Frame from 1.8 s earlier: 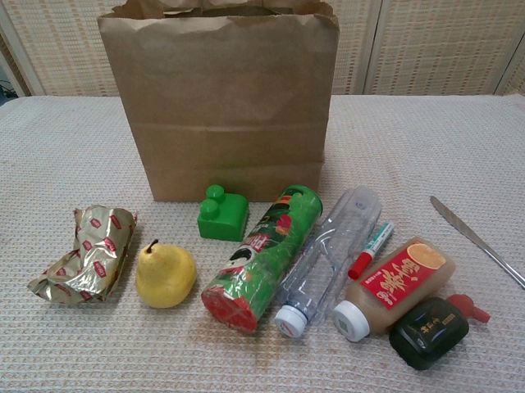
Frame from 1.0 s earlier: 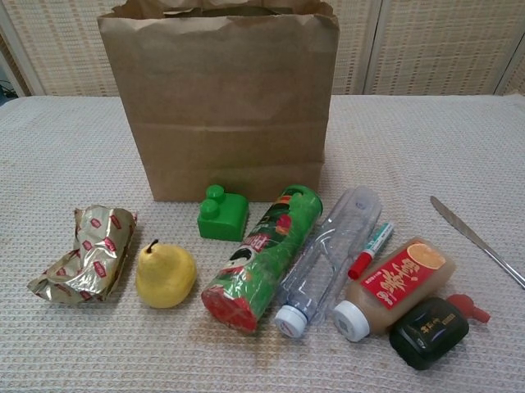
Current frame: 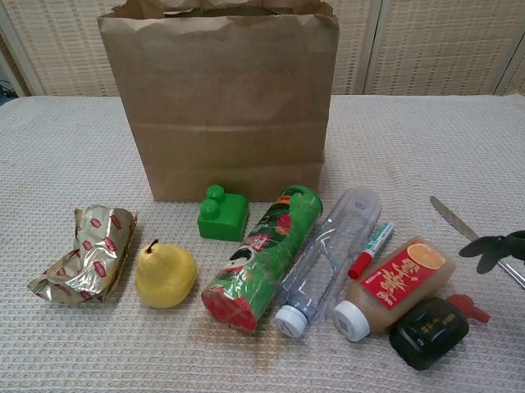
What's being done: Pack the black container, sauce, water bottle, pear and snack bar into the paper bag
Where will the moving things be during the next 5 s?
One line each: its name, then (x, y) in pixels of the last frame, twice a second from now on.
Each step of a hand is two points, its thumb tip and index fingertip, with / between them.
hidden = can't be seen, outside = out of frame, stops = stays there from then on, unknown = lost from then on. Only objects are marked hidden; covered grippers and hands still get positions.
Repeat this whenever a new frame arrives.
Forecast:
black container with red cap: (435, 330) (435, 330) (435, 330) (435, 330) (444, 319) (472, 294) (491, 278) (490, 278) (489, 278) (489, 278) (493, 258)
right robot hand: (523, 360)/(460, 253) (481, 358)/(413, 248) (439, 357)/(370, 246) (407, 357)/(342, 249) (419, 346)/(356, 240) (469, 320)/(405, 215) (520, 291)/(457, 190) (523, 326)/(456, 225) (520, 337)/(441, 236) (506, 324)/(448, 256) (502, 298)/(458, 245)

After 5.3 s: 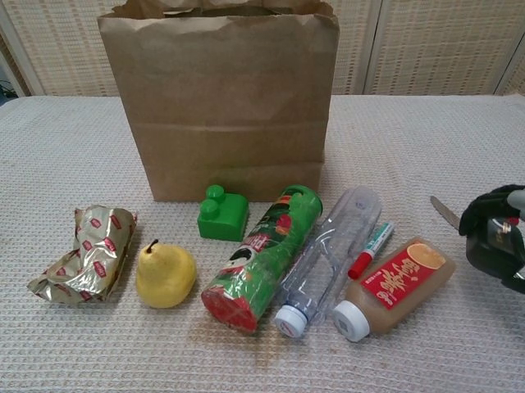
black container with red cap: (496, 243) (422, 8) hidden (265, 8) hidden hidden hidden hidden hidden hidden hidden
sauce bottle with red label: (395, 288) (395, 288) (395, 288) (395, 288) (395, 288) (395, 288) (395, 288) (390, 284) (399, 296) (405, 299) (414, 295)
right robot hand: (502, 282)/(462, 233) (410, 46)/(398, 0) outside (285, 20)/(250, 0) outside (506, 213)/(425, 108) (509, 325)/(398, 228) (448, 324)/(358, 234) (473, 341)/(372, 245) (466, 338)/(366, 240) (442, 335)/(367, 259)

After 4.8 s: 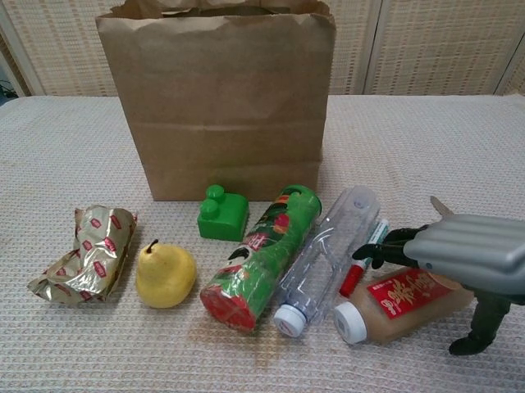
sauce bottle with red label: (406, 300) (425, 288) (398, 124) hidden (275, 2) hidden hidden hidden hidden hidden hidden
clear water bottle: (326, 259) (325, 261) (325, 261) (325, 261) (325, 261) (325, 261) (325, 261) (325, 261) (325, 261) (326, 265) (357, 277)
marker with red cap: (363, 258) (363, 258) (363, 258) (363, 258) (363, 258) (363, 258) (363, 258) (363, 258) (363, 258) (363, 260) (439, 317)
brown paper bag: (225, 98) (225, 98) (225, 98) (225, 98) (225, 98) (242, 97) (234, 98) stops
right robot hand: (450, 350)/(353, 256) (431, 314)/(388, 264) (399, 151)/(372, 88) outside (249, 10)/(238, 0) outside outside (445, 196)/(364, 107) (392, 289)/(297, 210) (367, 305)/(271, 231) (358, 300)/(272, 229)

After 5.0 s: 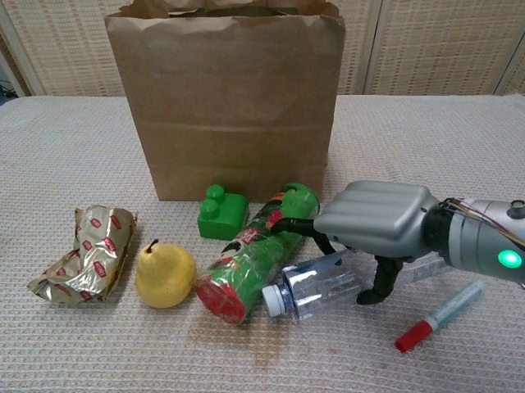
clear water bottle: (357, 277) (336, 121) hidden (279, 4) hidden hidden hidden hidden hidden hidden hidden
marker with red cap: (439, 317) (487, 355) stops
right robot hand: (358, 300)/(272, 229) (324, 151)/(290, 75) outside outside outside (492, 22)/(435, 0) outside outside outside outside outside
left robot hand: outside outside outside outside outside outside outside (0, 319)/(84, 231) (62, 308)/(142, 222) (145, 307)/(218, 232) (168, 295)/(231, 231)

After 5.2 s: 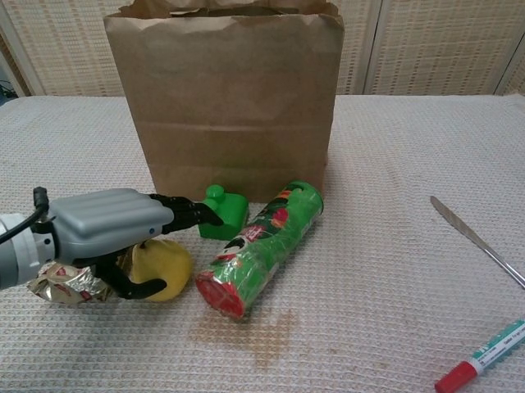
yellow pear: (161, 269) (155, 254) (102, 181) (24, 33) hidden (225, 2) hidden hidden hidden hidden hidden
left robot hand: (165, 284)/(222, 223) (156, 275)/(198, 235) (106, 206)/(145, 166) outside outside (227, 4)/(250, 0) outside outside outside (5, 252)/(23, 167) (30, 286)/(75, 202)

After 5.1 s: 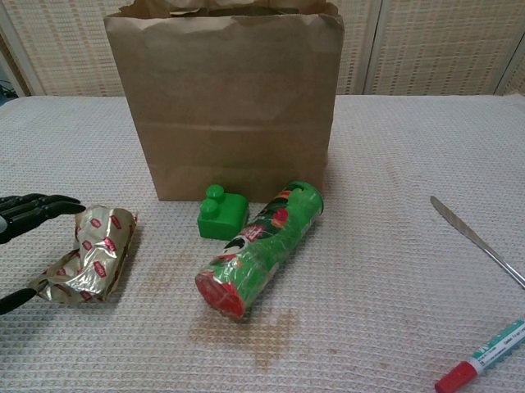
gold foil snack bar: (89, 258) (89, 258) (94, 254) (98, 242) (46, 193) (8, 160) hidden hidden (198, 4) (216, 8) hidden
left robot hand: (35, 292)/(85, 209) (60, 307)/(108, 225) (89, 295)/(130, 221) (101, 272)/(135, 228) outside outside outside outside outside outside outside

